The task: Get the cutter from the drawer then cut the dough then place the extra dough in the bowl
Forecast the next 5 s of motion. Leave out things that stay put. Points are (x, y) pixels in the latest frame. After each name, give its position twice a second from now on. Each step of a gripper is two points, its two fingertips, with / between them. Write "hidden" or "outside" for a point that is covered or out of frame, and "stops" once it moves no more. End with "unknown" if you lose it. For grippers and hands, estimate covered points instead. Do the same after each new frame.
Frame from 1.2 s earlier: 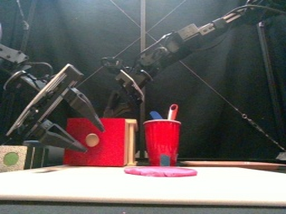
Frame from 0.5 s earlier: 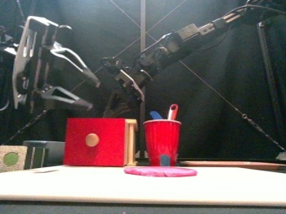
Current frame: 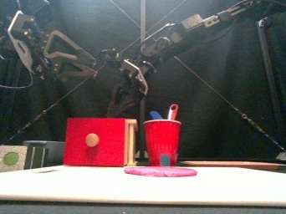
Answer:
metal cookie cutter with handle: hidden hidden hidden hidden hidden hidden hidden (92, 130) (92, 126) (92, 114) (97, 90)
robot's left gripper: (89, 69)/(85, 56) (73, 61)/(66, 47) (71, 66)/(62, 52) (70, 68)/(60, 55) (68, 72)/(58, 58) (68, 73)/(57, 59) (68, 72)/(57, 59) (67, 75)/(56, 62) (67, 77)/(56, 64) (66, 79)/(56, 66) (65, 82)/(55, 69)
robot's right gripper: (108, 101)/(108, 101) (100, 86)/(105, 97) (100, 108)/(108, 113) (94, 115)/(102, 119) (91, 122)/(99, 125) (96, 130)/(102, 131) (93, 126)/(97, 127) (90, 116)/(94, 118) (91, 109)/(95, 111) (92, 94)/(96, 98) (101, 69)/(105, 74)

